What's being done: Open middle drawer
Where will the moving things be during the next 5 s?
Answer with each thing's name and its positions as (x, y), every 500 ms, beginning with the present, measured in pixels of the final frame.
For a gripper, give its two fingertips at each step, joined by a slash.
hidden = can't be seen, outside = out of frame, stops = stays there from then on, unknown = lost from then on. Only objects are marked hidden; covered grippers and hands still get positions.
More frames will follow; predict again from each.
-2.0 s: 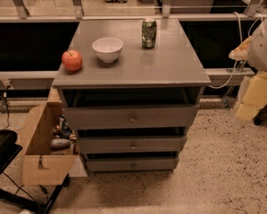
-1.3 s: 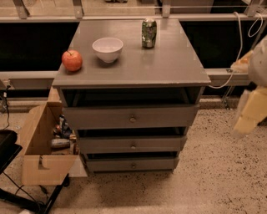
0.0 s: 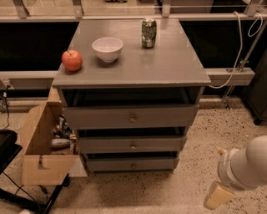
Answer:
robot gripper: (218, 150)/(208, 206) (213, 145)/(202, 201) (201, 144)/(191, 197) (175, 143)/(172, 188) (160, 140)/(162, 183) (158, 138)/(161, 176) (157, 134)/(161, 169) (157, 134)/(159, 165) (156, 135)/(158, 163) (158, 141)/(160, 158) (160, 145)/(161, 152)

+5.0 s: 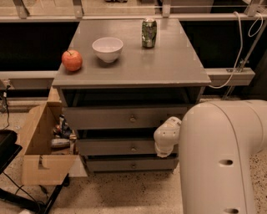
robot gripper: (160, 145)/(161, 152) (160, 145)/(161, 152) (160, 145)/(161, 152) (159, 143)/(160, 155) (158, 138)/(160, 165) (159, 137)/(160, 166) (160, 136)/(160, 166) (159, 137)/(160, 165) (159, 139)/(159, 161) (159, 143)/(160, 153) (160, 145)/(160, 151)

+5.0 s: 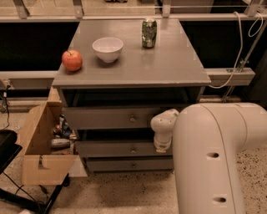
gray drawer with round knob: (132, 145) (132, 146) (132, 147) (132, 147) (132, 148) (132, 149) (132, 149) (132, 150) (132, 154) stops
robot gripper: (160, 145)/(160, 151) (160, 146)/(161, 151) (161, 148)/(161, 153) (161, 147)/(160, 155) (160, 144)/(160, 161) (160, 140)/(160, 167) (160, 139)/(159, 169) (161, 147)/(161, 172) (161, 160)/(161, 171) (162, 163)/(161, 174) (161, 164)/(161, 174)

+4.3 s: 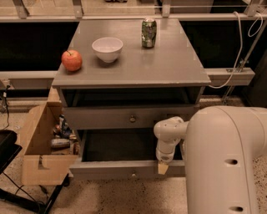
gray drawer with round knob: (132, 155) (132, 156) (133, 157) (133, 157) (133, 158) (133, 158) (133, 160) stops
robot gripper: (162, 162)/(161, 173) (161, 164)/(161, 174) (161, 165)/(161, 175) (161, 164)/(160, 179) (160, 156)/(159, 191) (161, 160)/(159, 192) (160, 169)/(159, 190) (160, 177)/(159, 186) stops

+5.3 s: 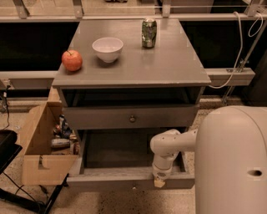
robot gripper: (159, 177)/(159, 187) (159, 173)/(158, 193) (159, 169)/(157, 199) (159, 165)/(156, 203) (159, 165)/(156, 202) (158, 172)/(155, 205) (158, 179)/(155, 199) (157, 184)/(156, 192) (157, 185)/(156, 192) (157, 185)/(156, 192) (158, 181)/(155, 196)

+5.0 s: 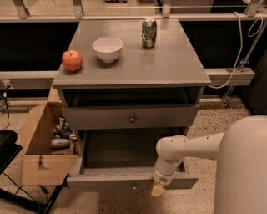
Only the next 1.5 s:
robot gripper: (158, 181)/(155, 196) (159, 173)/(156, 207) (164, 165)/(162, 206) (171, 157)/(171, 199)

